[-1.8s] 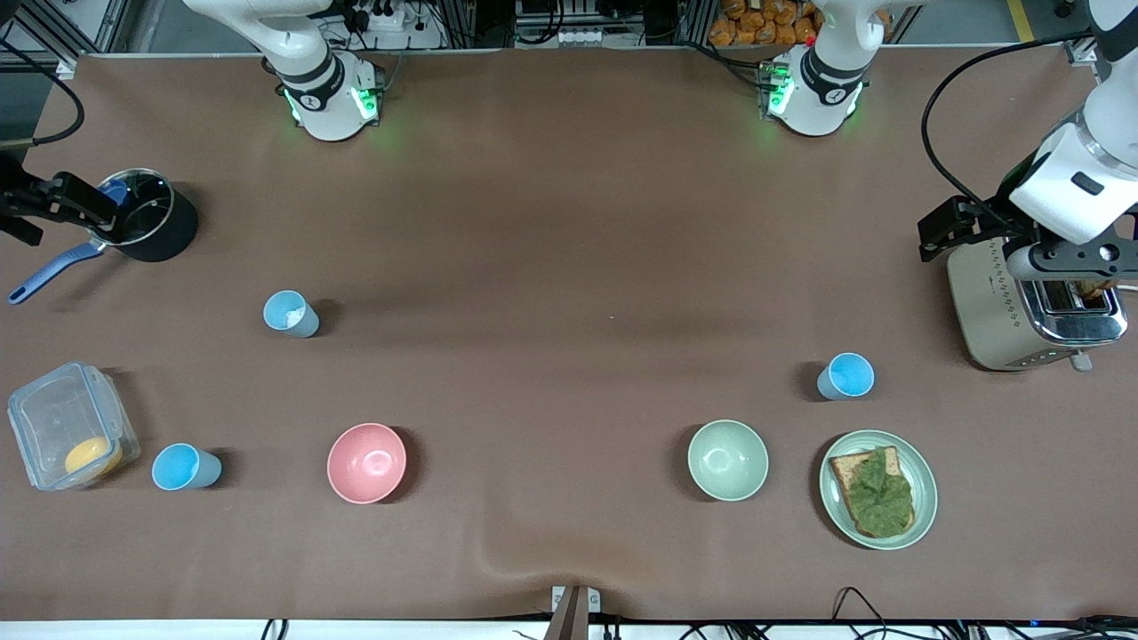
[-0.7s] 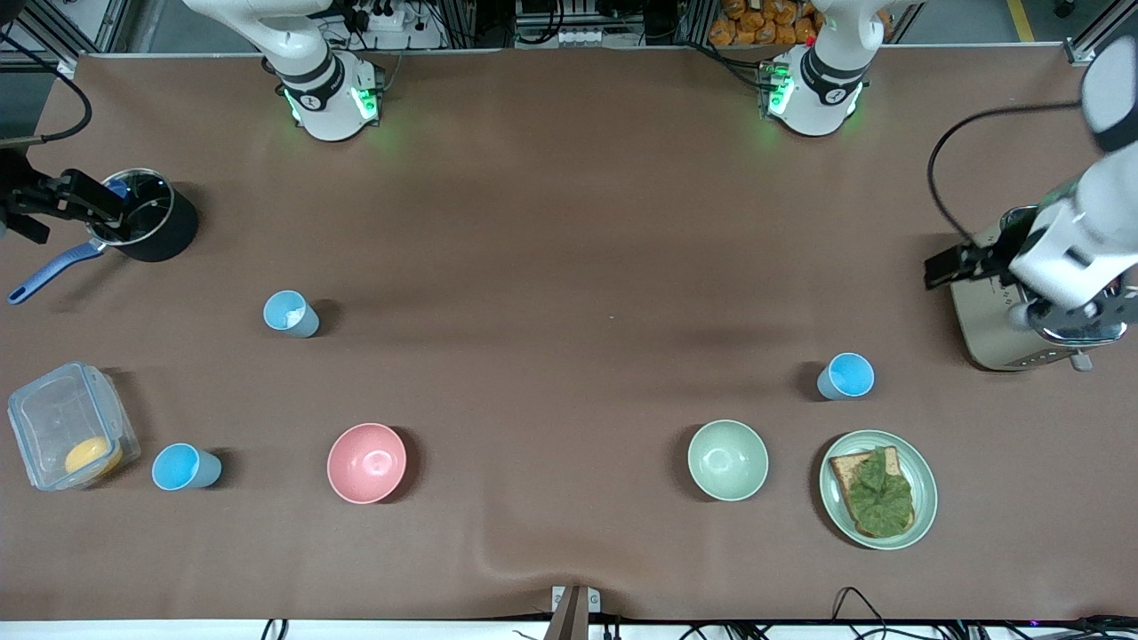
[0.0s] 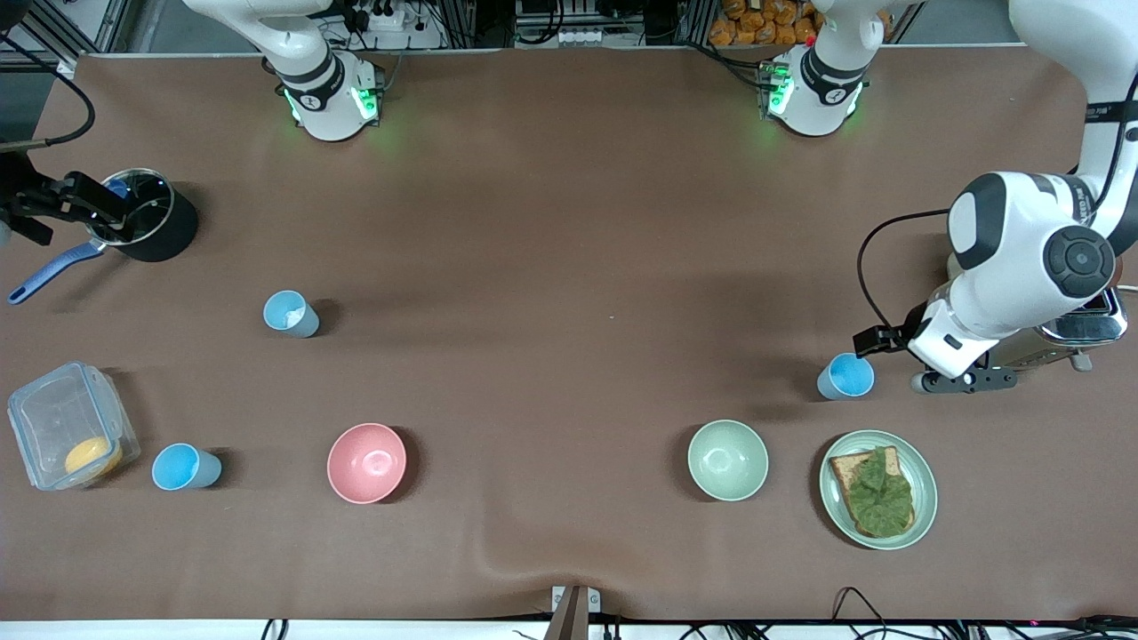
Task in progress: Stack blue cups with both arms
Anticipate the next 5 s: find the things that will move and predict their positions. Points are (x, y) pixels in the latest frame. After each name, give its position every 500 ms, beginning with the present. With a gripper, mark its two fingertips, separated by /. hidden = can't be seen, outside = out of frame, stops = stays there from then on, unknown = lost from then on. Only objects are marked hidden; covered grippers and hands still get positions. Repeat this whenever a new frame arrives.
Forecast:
bright blue cup: (846, 375) (846, 375) (846, 375) (846, 375) (846, 375) (846, 377) (846, 379) (846, 382) (850, 393) (846, 393) (823, 386)
robot's left gripper: (860, 355)/(912, 351) (852, 365)/(903, 362) (853, 372)/(903, 368) (851, 377)/(899, 374) (849, 379)/(895, 376) (848, 382)/(873, 381) (852, 381)/(858, 381) (858, 388)/(859, 388) (862, 400)/(864, 400) (862, 399)/(863, 399) (841, 393)/(842, 393)
robot's right gripper: (54, 239)/(129, 236) (56, 239)/(131, 237) (58, 240)/(133, 237) (140, 275)/(208, 267) (236, 318)/(293, 307) (273, 311)/(322, 303) (279, 307)/(326, 301) (296, 307)/(320, 302) (314, 309)/(316, 309) (416, 299)/(417, 299) (498, 300)/(500, 300)

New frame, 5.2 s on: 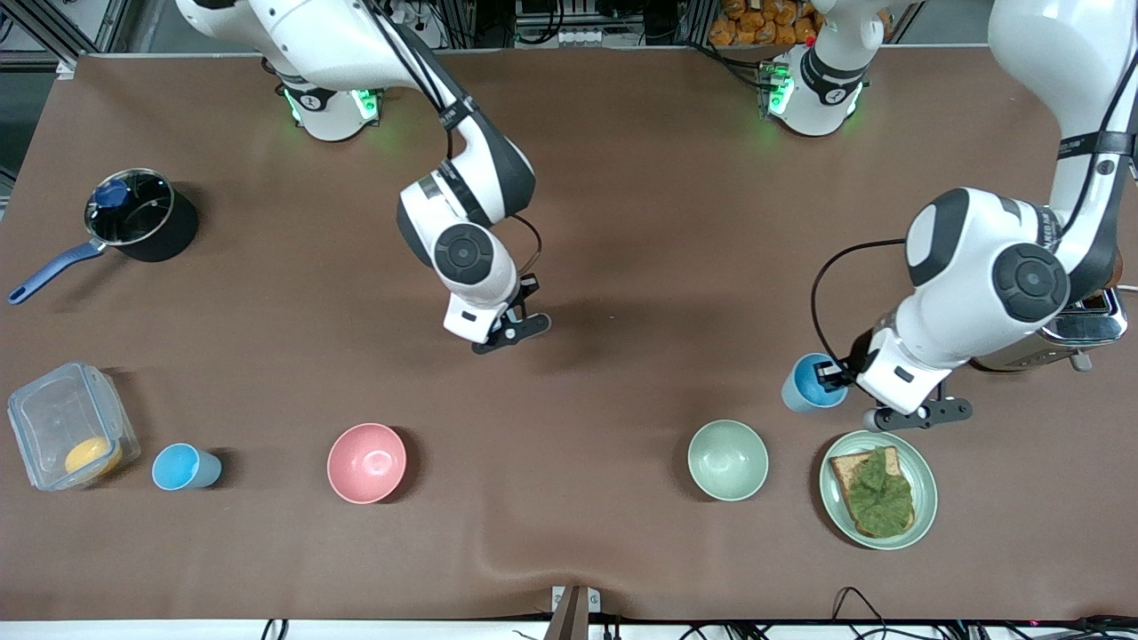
bright blue cup: (813, 382) (767, 371) (761, 368) (680, 334) (587, 312) (533, 311) (513, 305) stops
robot's left gripper: (826, 387)/(828, 387) (778, 373)/(780, 372) (774, 369)/(776, 369) (692, 334)/(694, 333) (605, 307)/(607, 306) (546, 310)/(548, 309) (530, 297)/(532, 296) (526, 296)/(527, 295) (507, 300)/(534, 291) (628, 340)/(687, 319) (813, 331)/(884, 318)
robot's right gripper: (507, 303)/(509, 302) (521, 300)/(523, 299) (512, 309)/(546, 297) (479, 327)/(529, 313) (381, 349)/(435, 345) (295, 337)/(354, 336) (146, 291)/(212, 294) (89, 230)/(155, 237) (82, 232)/(148, 240) (90, 233)/(159, 240) (89, 233)/(158, 240)

